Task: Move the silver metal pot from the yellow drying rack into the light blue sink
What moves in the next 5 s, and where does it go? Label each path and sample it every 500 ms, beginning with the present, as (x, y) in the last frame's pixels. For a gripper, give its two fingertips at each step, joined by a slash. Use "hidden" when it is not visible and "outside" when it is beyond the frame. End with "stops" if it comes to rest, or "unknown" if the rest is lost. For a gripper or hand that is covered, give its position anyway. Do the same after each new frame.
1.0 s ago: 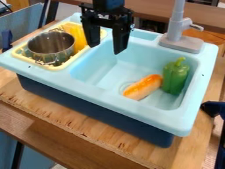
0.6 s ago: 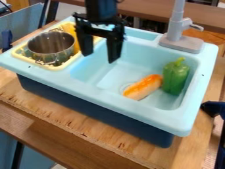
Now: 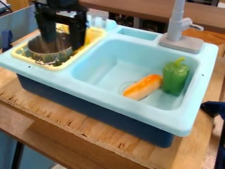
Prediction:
silver metal pot: (51, 48) (51, 48) (51, 48) (51, 48) (49, 48) (60, 34) (85, 30) (103, 32) (112, 43) (118, 57) (115, 58)
yellow toy banana: (78, 41) (78, 41) (78, 41) (78, 41) (79, 41) (75, 48) (58, 60) stops
black robot gripper: (50, 41)/(78, 48) (43, 38)/(68, 44) (53, 42)/(74, 46) (62, 46)/(77, 49) (69, 49)/(73, 50) (76, 24)/(80, 25) (102, 23)/(107, 24) (123, 32)/(128, 33) (130, 40)/(135, 41) (133, 47)/(138, 49) (129, 48)/(134, 49)

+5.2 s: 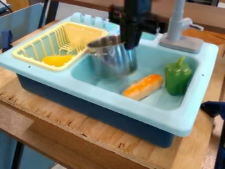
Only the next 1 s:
silver metal pot: (113, 56) (113, 61) (114, 66)
black robot gripper: (127, 47)/(132, 48) (119, 46)/(132, 50) (111, 44)/(131, 51)

